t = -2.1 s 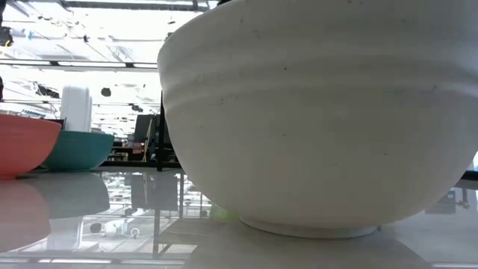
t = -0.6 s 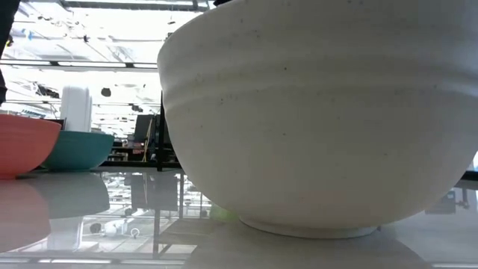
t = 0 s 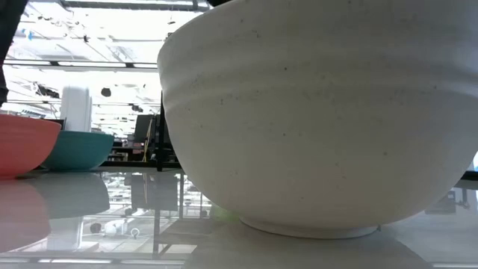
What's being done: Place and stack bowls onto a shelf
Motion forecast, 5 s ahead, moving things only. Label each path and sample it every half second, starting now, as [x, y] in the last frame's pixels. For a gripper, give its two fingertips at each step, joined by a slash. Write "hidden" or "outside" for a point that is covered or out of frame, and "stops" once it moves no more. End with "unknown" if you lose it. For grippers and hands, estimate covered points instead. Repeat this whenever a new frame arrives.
left gripper: outside [240, 84]/[261, 79] [244, 107]/[265, 103] [246, 119]/[265, 115] [246, 127]/[265, 124] [249, 129]/[262, 127] [251, 130]/[258, 129] [254, 127]/[259, 126] [257, 121]/[262, 119] [260, 115]/[265, 113] [251, 106]/[256, 104]

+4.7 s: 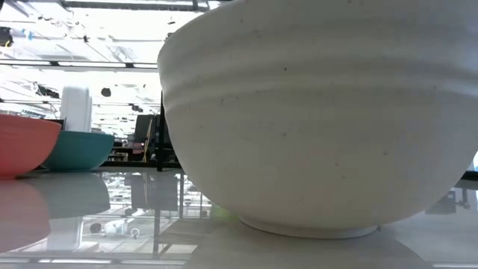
left gripper: [261, 112]/[266, 111] [245, 102]/[249, 100] [233, 90]/[238, 88] [248, 77]/[252, 75] [252, 74]/[258, 71] [243, 74]/[254, 68] [246, 68]/[258, 60] [262, 59]/[272, 53] [275, 69]/[282, 65] [278, 77]/[289, 73] [268, 57]/[280, 52]

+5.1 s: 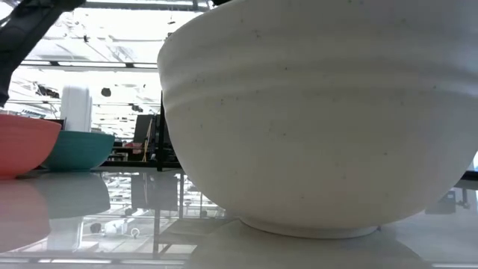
white bowl: [323, 105] [323, 105] [323, 105] [323, 105] [323, 105] [323, 105] [323, 105] [323, 105] [323, 105] [320, 105] [310, 109]
left gripper: [265, 52]/[278, 46] [254, 56]/[267, 49] [236, 61]/[250, 51] [197, 65]/[210, 52] [178, 77]/[189, 64] [180, 93]/[192, 81] [193, 89]/[205, 77] [208, 85]/[219, 74] [211, 84]/[222, 74] [205, 85]/[216, 74] [205, 79]/[212, 70]

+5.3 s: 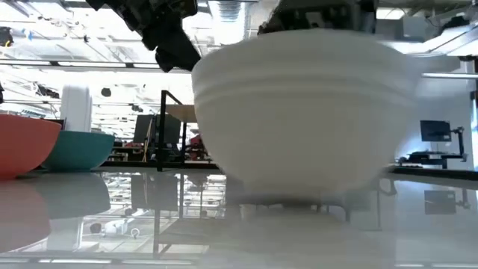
white bowl: [303, 111] [281, 74] [272, 63] [266, 49] [256, 42] [239, 48] [223, 73] [220, 89] stops
left gripper: [205, 75]/[210, 68] [232, 40]/[235, 26] [257, 52]/[264, 39] [249, 45]/[254, 38] [238, 41]/[241, 37] [219, 46]/[222, 42] [205, 72]/[208, 69] [203, 85]/[206, 83] [202, 81]/[208, 79] [196, 59]/[205, 55] [160, 45]/[169, 38]
right gripper: [312, 112]/[318, 112] [315, 75]/[320, 76] [305, 66]/[309, 67] [297, 50]/[302, 52] [293, 40]/[297, 43] outside outside outside outside outside [301, 12]/[304, 15]

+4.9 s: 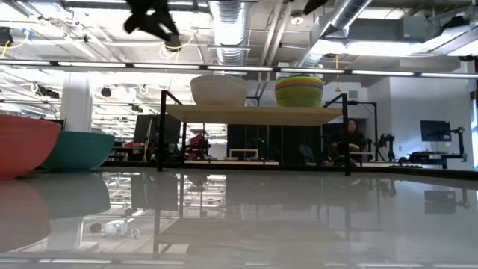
teal bowl: [73, 150] [73, 150] [73, 150] [73, 150] [73, 150] [70, 146] [68, 145] [71, 150] [80, 147] [106, 134] [151, 99]
left gripper: [170, 40]/[179, 34] [121, 63]/[127, 55] [100, 84]/[108, 78] [79, 104]/[88, 102] [61, 120]/[73, 121] [58, 137]/[70, 139] [60, 142]/[73, 143] [61, 138]/[74, 140] [67, 148]/[73, 149] [84, 125]/[88, 125] [126, 93]/[130, 91]
right gripper: [303, 13]/[306, 15] [291, 10]/[294, 13] [289, 9]/[293, 11] [287, 7]/[291, 9] [286, 5]/[290, 7] [289, 2]/[293, 4] [291, 4]/[295, 6] [290, 9]/[294, 12] [290, 9]/[294, 11] [293, 11]/[297, 13] outside

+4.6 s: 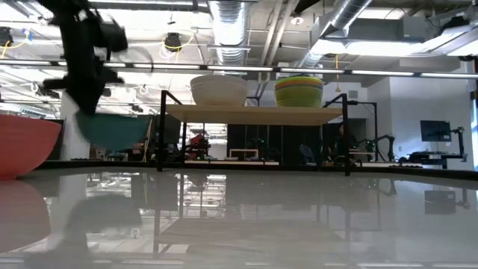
teal bowl: [112, 132] [161, 90] [210, 49] [223, 72] [219, 79] stops
left gripper: [88, 119]/[92, 118] [136, 86]/[140, 84] [184, 53]/[187, 51] [200, 72]/[205, 70] [197, 62]/[204, 58] [173, 46]/[183, 39] [169, 36]/[179, 30] [199, 58]/[206, 52] [185, 76]/[191, 72] [143, 52]/[149, 48] [101, 29]/[106, 24]
right gripper: [294, 11]/[297, 13] outside outside outside outside outside outside outside outside outside [145, 75]/[167, 96]

